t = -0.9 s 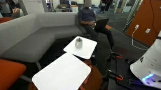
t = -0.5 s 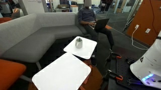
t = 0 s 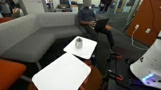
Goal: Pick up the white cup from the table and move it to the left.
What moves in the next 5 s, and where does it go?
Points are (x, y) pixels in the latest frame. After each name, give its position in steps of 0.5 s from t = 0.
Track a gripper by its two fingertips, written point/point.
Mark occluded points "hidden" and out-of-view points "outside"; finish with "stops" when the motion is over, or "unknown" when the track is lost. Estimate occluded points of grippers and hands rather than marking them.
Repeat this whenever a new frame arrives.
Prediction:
gripper: (104, 11)/(101, 11) (93, 19)/(88, 20) (83, 28)/(78, 29) (81, 30)/(75, 32) (81, 30)/(75, 32) (80, 33)/(75, 35) (78, 37)/(73, 39) (77, 39)/(71, 41) (77, 39)/(71, 41) (76, 38)/(70, 40) (78, 40)/(72, 42)

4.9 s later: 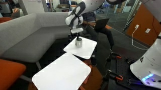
white mug: (79, 43) (79, 43) (77, 42) (76, 43) (72, 45) (66, 48) (62, 50) (59, 52) (58, 58) (56, 64) (54, 69)
white side table: (62, 74) (62, 74) (62, 74) (62, 74) (62, 74) (59, 75) (57, 75) stops
gripper: (77, 40)/(71, 42) (77, 42)/(73, 43) (75, 43)/(74, 43) (73, 43)/(73, 43) (70, 46)/(69, 46) (63, 49)/(63, 50) (58, 52)/(57, 53) (56, 54)/(55, 54) (54, 60)/(54, 60) (54, 68)/(54, 69) (51, 71)/(51, 73)

